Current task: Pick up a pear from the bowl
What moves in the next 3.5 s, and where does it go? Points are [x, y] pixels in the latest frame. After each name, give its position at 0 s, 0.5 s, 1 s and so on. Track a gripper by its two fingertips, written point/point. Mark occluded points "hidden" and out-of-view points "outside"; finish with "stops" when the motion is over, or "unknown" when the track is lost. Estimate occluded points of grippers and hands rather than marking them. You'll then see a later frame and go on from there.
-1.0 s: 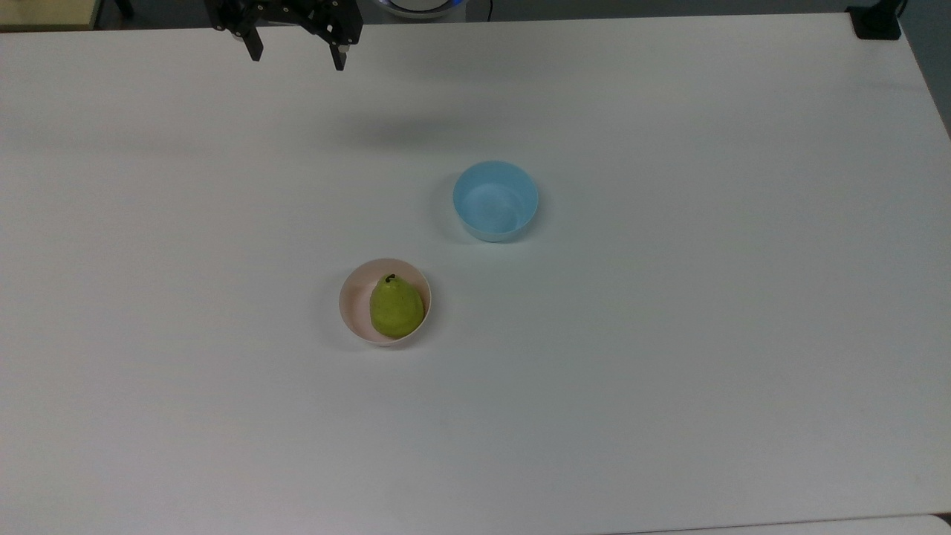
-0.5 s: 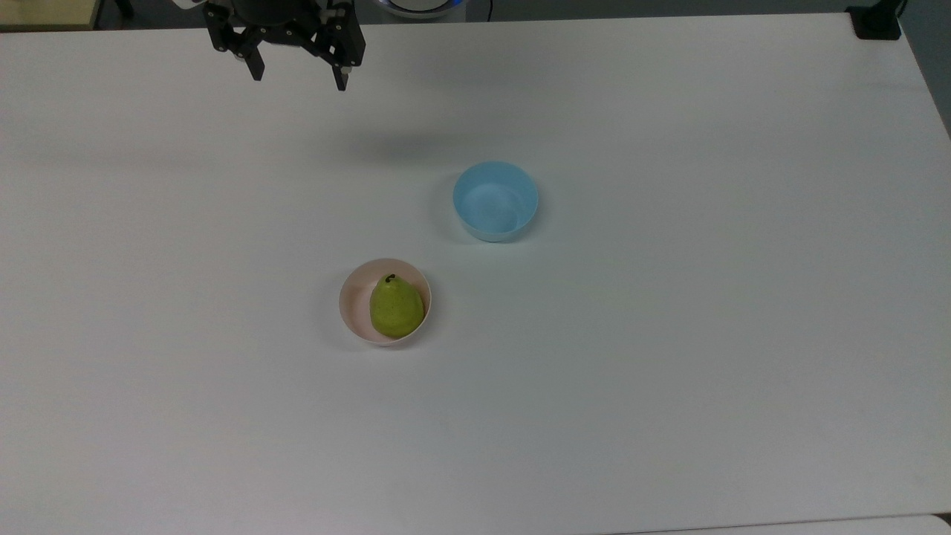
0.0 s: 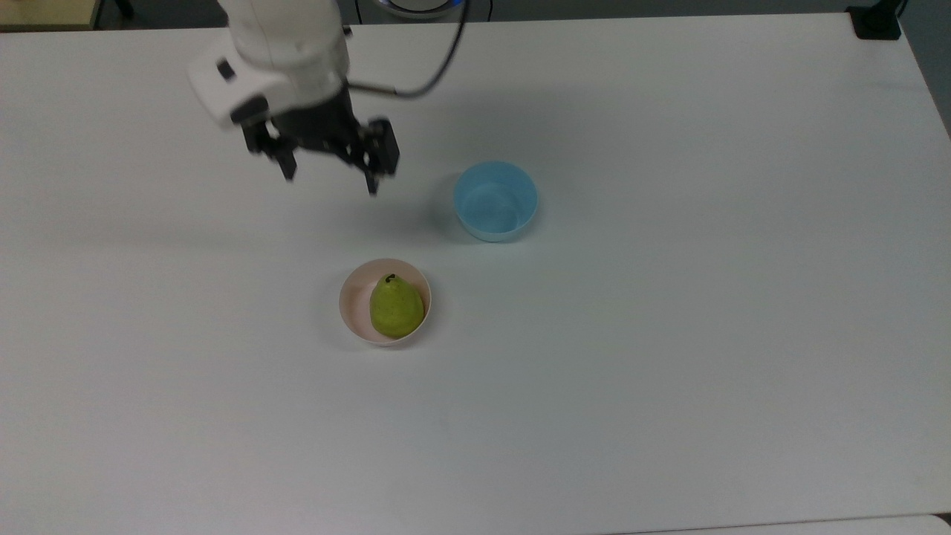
green pear: [395, 306] [395, 306] [387, 310] [386, 311] [362, 238] [337, 179] [340, 190] [343, 186]
gripper: [296, 174]/[371, 186] [343, 273]/[412, 284] [360, 293]/[416, 301] [366, 299]/[411, 304] [332, 221]/[380, 221] [315, 172]/[358, 168] [315, 181]/[364, 176] [282, 138]/[354, 138]

